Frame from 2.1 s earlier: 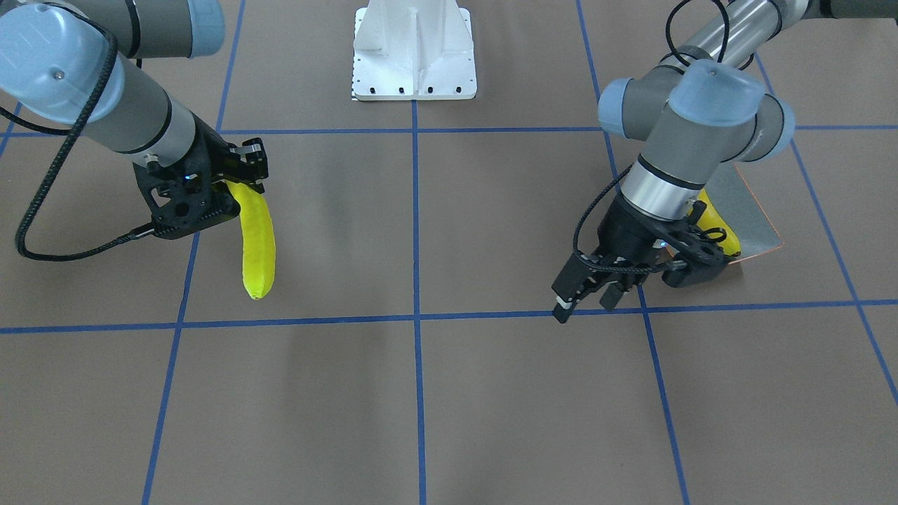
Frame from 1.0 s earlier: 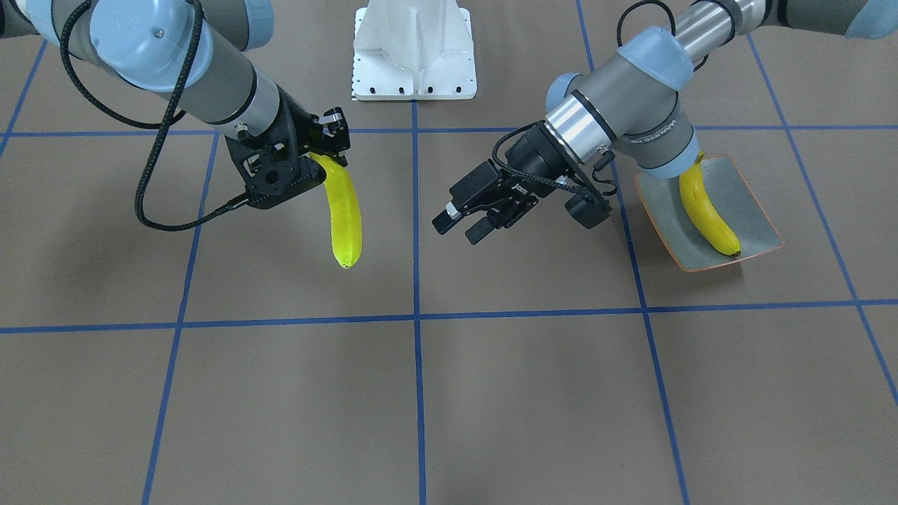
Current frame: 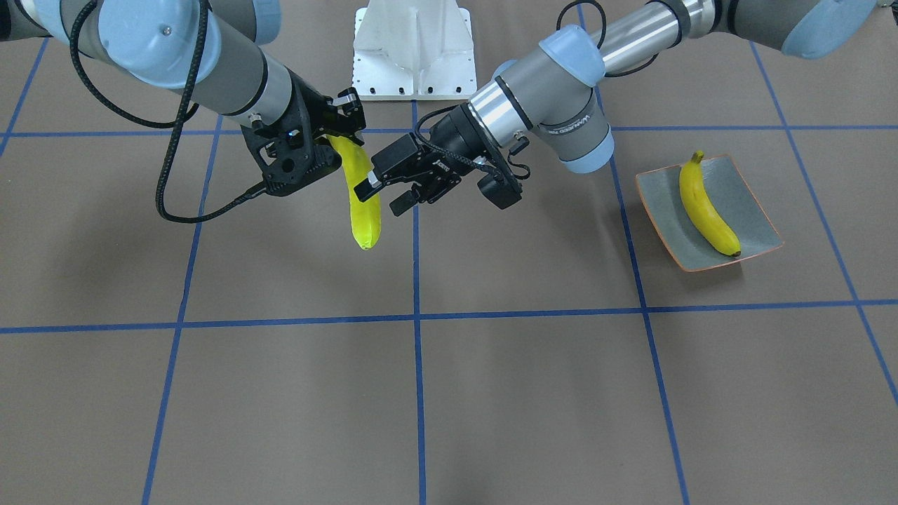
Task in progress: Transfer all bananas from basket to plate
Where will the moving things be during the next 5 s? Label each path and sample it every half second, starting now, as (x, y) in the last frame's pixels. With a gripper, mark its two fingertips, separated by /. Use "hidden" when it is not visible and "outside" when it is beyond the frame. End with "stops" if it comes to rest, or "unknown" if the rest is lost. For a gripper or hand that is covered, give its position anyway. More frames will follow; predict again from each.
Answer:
bright yellow banana: (359, 188) (359, 188) (359, 188) (359, 188) (359, 189) (367, 194) (390, 206) (427, 220) (554, 240) (681, 260) (689, 249)
robot's left gripper: (394, 210)/(361, 195) (383, 212)/(350, 198) (375, 207)/(344, 194) (360, 203)/(345, 197) (361, 202)/(346, 196) (365, 204)/(351, 199) (387, 218)/(373, 212) (449, 252)/(435, 248) (584, 287)/(573, 285) (684, 279)/(672, 277) (721, 254)/(710, 253)
robot's right gripper: (361, 142)/(340, 153) (362, 139)/(341, 150) (360, 140)/(339, 152) (359, 143)/(339, 154) (365, 137)/(323, 159) (363, 133)/(312, 159) (345, 138)/(291, 161) (283, 194)/(223, 209) (218, 254)/(151, 264) (175, 278)/(106, 289) (165, 281)/(97, 292)

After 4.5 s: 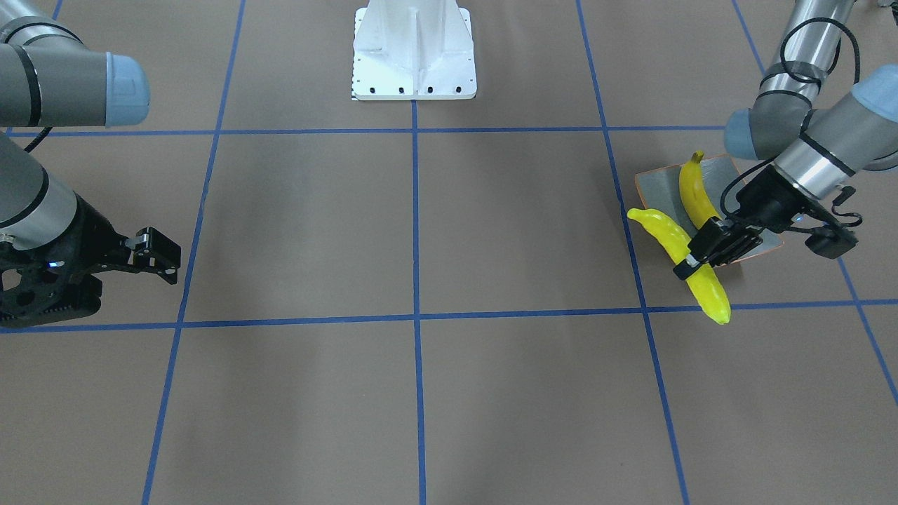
bright yellow banana: (688, 261) (689, 248) (691, 236) (693, 223) (691, 219) stops
robot's left gripper: (687, 277)/(675, 276) (722, 253)/(711, 252) (707, 242)/(696, 241) (695, 236)/(684, 236) (697, 234)/(685, 233) (707, 230)/(678, 226) (732, 235)/(705, 232) (770, 250)/(745, 251) (769, 259)/(744, 260) (764, 266)/(738, 268) (756, 269)/(729, 272)
robot's right gripper: (174, 278)/(105, 289) (165, 281)/(97, 292) (162, 281)/(94, 291) (161, 282)/(94, 291) (162, 282)/(94, 291) (161, 282)/(94, 291) (138, 287)/(69, 296) (20, 281)/outside outside outside outside

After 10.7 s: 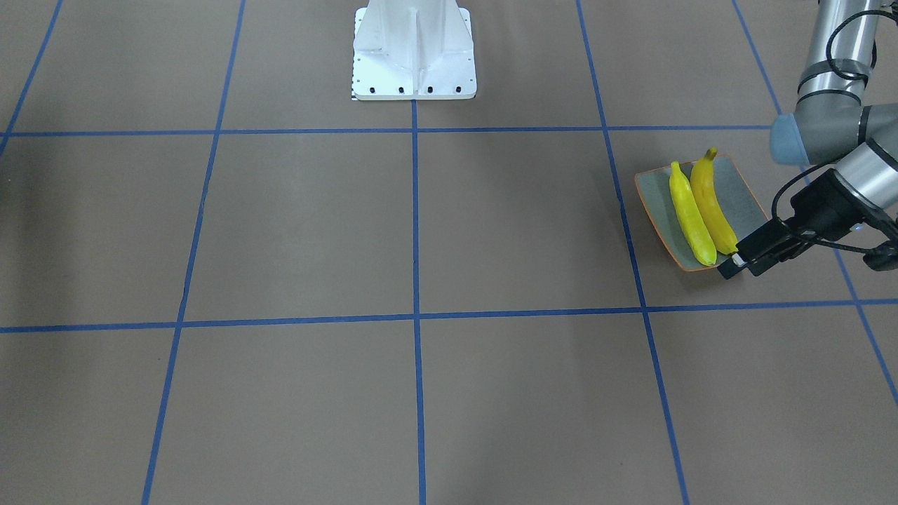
dark-tipped yellow banana: hidden hidden hidden (294, 232) (334, 203) (374, 173) (387, 172) (391, 177) (391, 177) (392, 179) (393, 186)
robot's left gripper: (750, 276)/(722, 278) (737, 297)/(708, 300) (616, 304)/(586, 306) (514, 271)/(488, 259) (445, 235)/(417, 216) (426, 224)/(397, 204) (420, 218)/(391, 199) (413, 210)/(384, 192) (405, 203)/(377, 185) (395, 201)/(377, 190) (394, 201)/(382, 193)
robot's right gripper: outside (74, 294)/(45, 301) (243, 247)/(218, 253) (311, 195)/(289, 203) (352, 149)/(332, 159) (386, 130)/(366, 140) (397, 137)/(377, 147) (400, 139)/(380, 149) (400, 138)/(381, 148) (400, 139)/(380, 149) (405, 135)/(373, 149)

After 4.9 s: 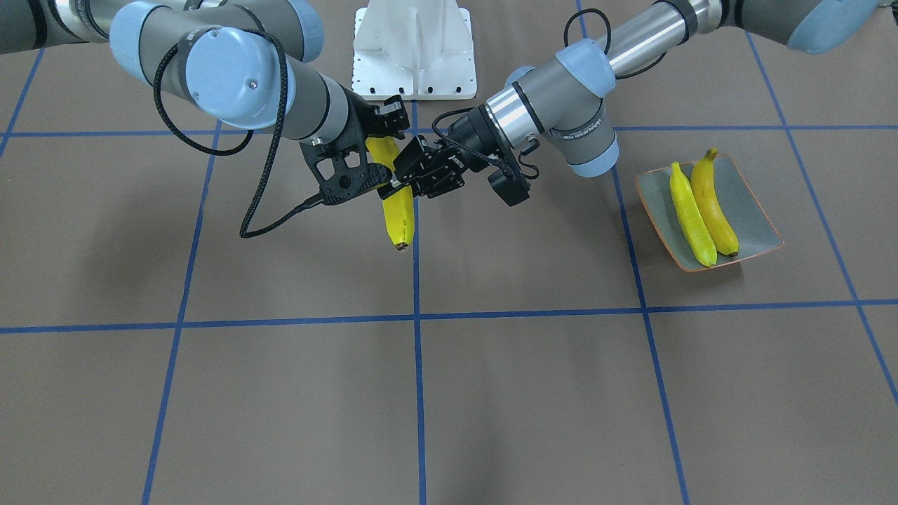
dark-tipped yellow banana: (393, 187) (398, 185) (407, 185) (464, 201) (522, 218) (580, 232) (658, 221) (686, 219) (692, 221) (689, 220) (683, 218)
robot's left gripper: (394, 201)/(382, 193) (395, 201)/(383, 194) (403, 199)/(393, 192) (413, 205)/(402, 199) (453, 231)/(442, 225) (579, 251)/(570, 247) (668, 235)/(661, 233) (694, 234)/(686, 233) (693, 235)/(685, 233) (680, 231)/(671, 229) (682, 229)/(673, 228)
robot's right gripper: (403, 136)/(375, 149) (413, 129)/(361, 149) (406, 136)/(353, 155) (395, 128)/(340, 148) (327, 131)/(270, 150) (235, 192)/(176, 196) (213, 219)/(152, 216) (193, 229)/(131, 226) stops

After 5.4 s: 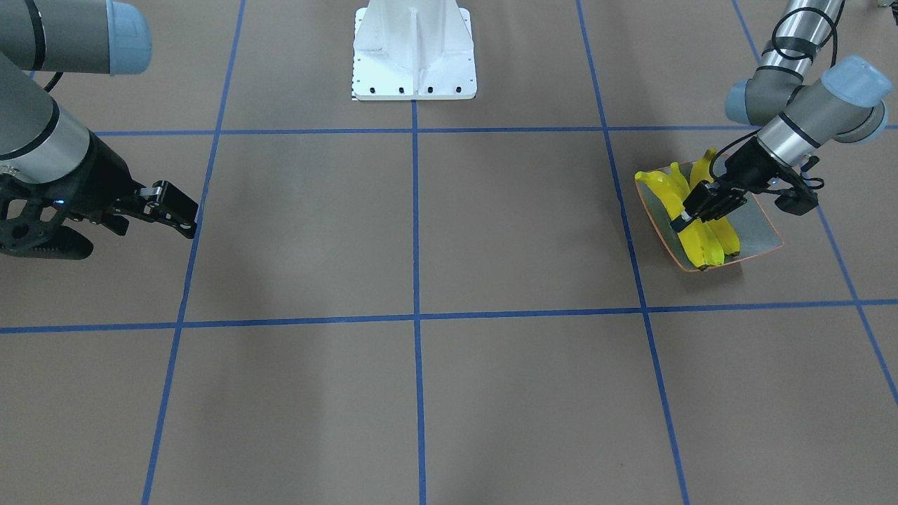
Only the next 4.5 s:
robot's left gripper: (685, 230)/(675, 228) (689, 226)/(672, 223) (720, 218)/(696, 212) (769, 226)/(750, 220) (805, 239)/(784, 235) (813, 246)/(790, 243) (812, 252)/(788, 249) (799, 261)/(774, 256) (783, 267)/(756, 263) (781, 267)/(753, 262)
robot's right gripper: (192, 233)/(130, 230) (189, 233)/(127, 230) (179, 235)/(116, 232) (129, 242)/(63, 240) outside outside outside outside outside outside

